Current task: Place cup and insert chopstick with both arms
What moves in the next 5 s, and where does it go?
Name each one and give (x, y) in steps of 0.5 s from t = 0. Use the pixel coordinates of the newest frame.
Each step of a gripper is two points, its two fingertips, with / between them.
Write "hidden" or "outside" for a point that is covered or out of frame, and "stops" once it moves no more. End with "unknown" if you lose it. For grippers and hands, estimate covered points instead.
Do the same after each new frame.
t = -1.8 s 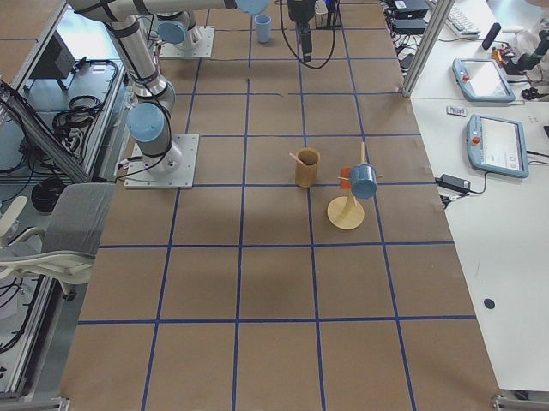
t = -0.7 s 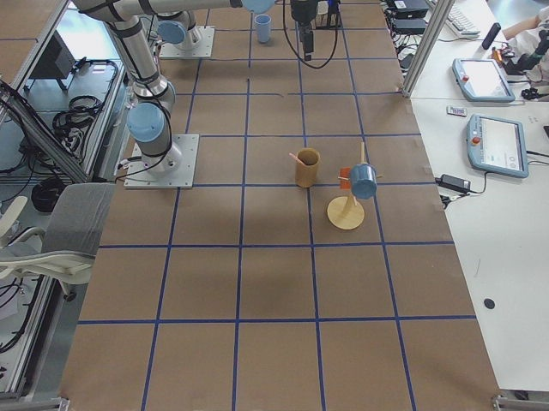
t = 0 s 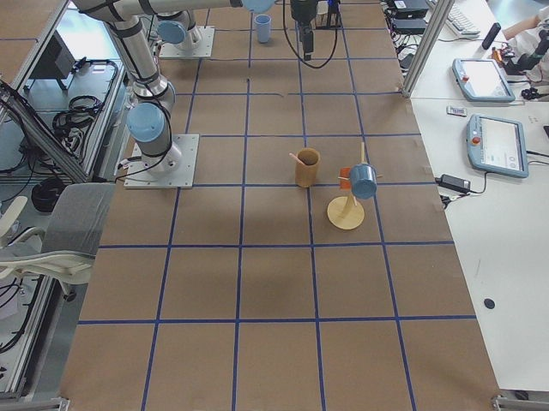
light blue cup: (262, 28) (262, 28) (262, 28) hidden hidden hidden hidden (305, 57) (312, 67) (321, 79) (327, 83)
left gripper: (308, 60)/(307, 55) (306, 61)/(305, 56) (305, 62)/(304, 57) (306, 80)/(304, 74) (307, 98)/(305, 92) (308, 117)/(305, 110) (308, 138)/(304, 130) (309, 158)/(303, 151) (306, 165)/(301, 158) (303, 164)/(298, 158) (300, 158)/(299, 155)
right gripper: outside outside outside outside outside outside outside (308, 56)/(307, 51) (315, 66)/(314, 61) (324, 77)/(323, 73) (331, 79)/(329, 75)

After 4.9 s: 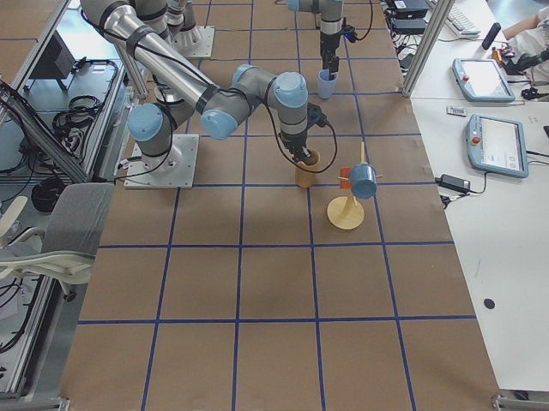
pink chopstick: (302, 166) (303, 143) (305, 120) (311, 99) (323, 80) (334, 62) (329, 62) (323, 65) (318, 69) stops
left gripper: (300, 161)/(298, 158) (301, 135)/(299, 132) (301, 108)/(300, 106) (306, 85)/(306, 83) (318, 65)/(317, 63) (330, 45)/(329, 43) (325, 46)/(324, 43) (318, 48)/(318, 45) (324, 51)/(324, 45) (316, 54)/(316, 48) (306, 57)/(305, 51)

